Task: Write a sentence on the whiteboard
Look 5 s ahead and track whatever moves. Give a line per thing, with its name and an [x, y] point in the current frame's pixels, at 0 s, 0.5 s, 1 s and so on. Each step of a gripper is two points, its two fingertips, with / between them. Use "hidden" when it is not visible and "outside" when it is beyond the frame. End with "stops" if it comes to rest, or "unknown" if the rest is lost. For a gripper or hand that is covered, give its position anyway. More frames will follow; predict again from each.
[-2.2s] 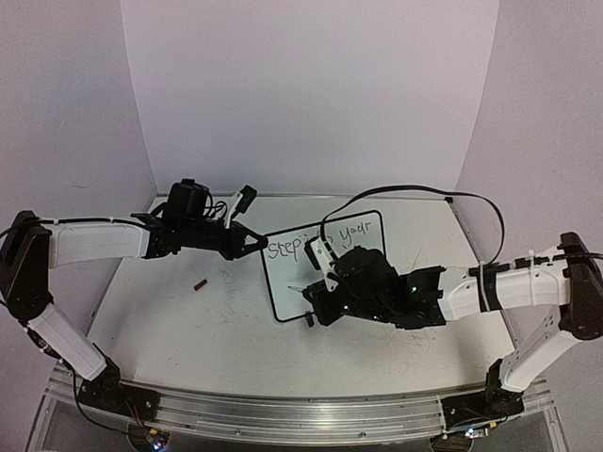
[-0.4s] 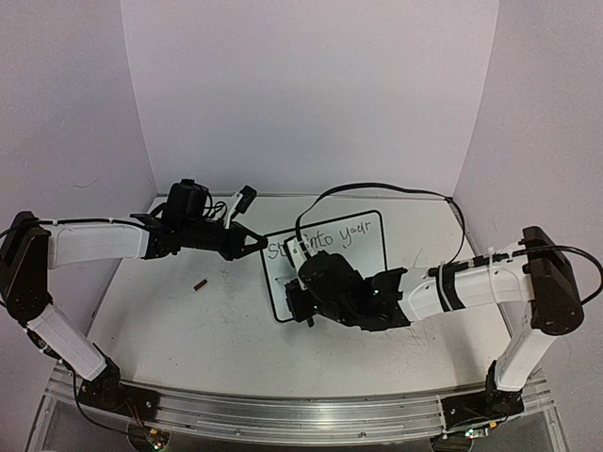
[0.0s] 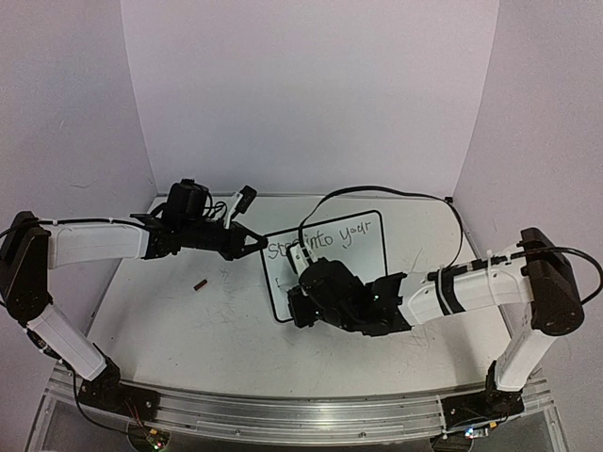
white marker pen: [291, 293] [293, 304] [288, 291] [288, 293] [288, 294] [291, 301] [300, 283] [307, 276] [300, 282] [293, 284] [289, 284]
robot's right gripper: [290, 294]/[293, 293] [292, 304]/[295, 303] [288, 291]/[290, 290] [286, 286]/[289, 285] [287, 289]/[289, 288] [292, 302]/[295, 301] [294, 295]/[296, 293] [316, 278]/[318, 277] [298, 289]/[300, 287] [293, 287]/[295, 285] [290, 287]/[292, 285]

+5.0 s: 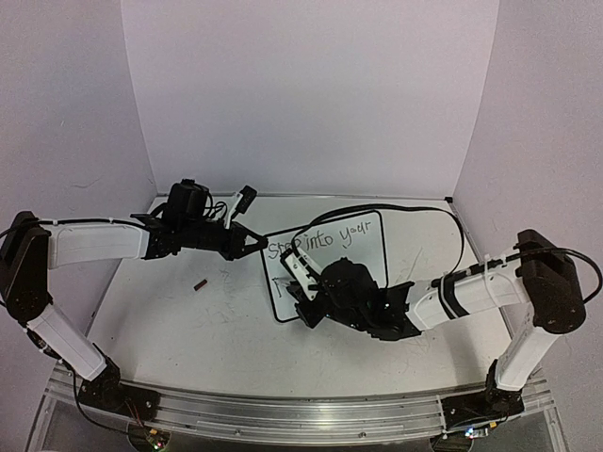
white marker pen: [289, 284] [290, 283] [294, 285] [296, 287] [295, 289] [294, 289] [306, 281] [313, 277] [310, 281] [307, 284] [304, 285]
robot's right gripper: [290, 287]/[292, 285] [293, 285]/[295, 283] [297, 288]/[299, 286] [297, 289]/[299, 288] [296, 291]/[298, 289] [296, 291]/[298, 290] [295, 291]/[297, 289] [316, 278]/[318, 277] [306, 290]/[308, 288] stops

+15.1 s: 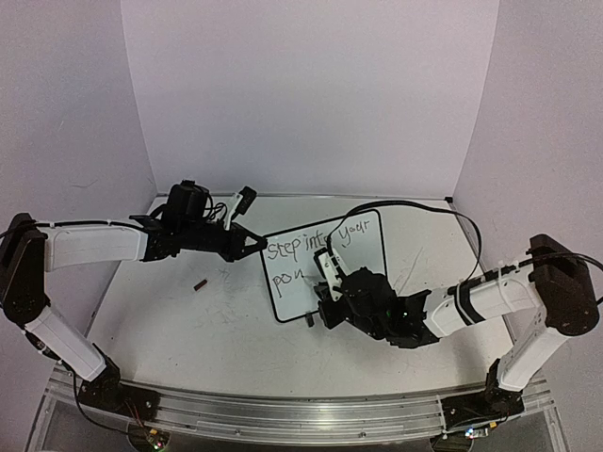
white marker pen: [316, 286] [318, 282] [322, 275] [330, 274] [329, 279] [325, 282] [321, 280] [322, 282] [324, 281] stops
robot's right gripper: [318, 287]/[320, 286] [320, 284]/[322, 282] [323, 277]/[325, 275] [331, 277]/[334, 276] [330, 281]/[332, 279] [326, 285]/[329, 283] [322, 281]/[325, 280] [323, 284]/[325, 282] [326, 282]/[329, 281] stops

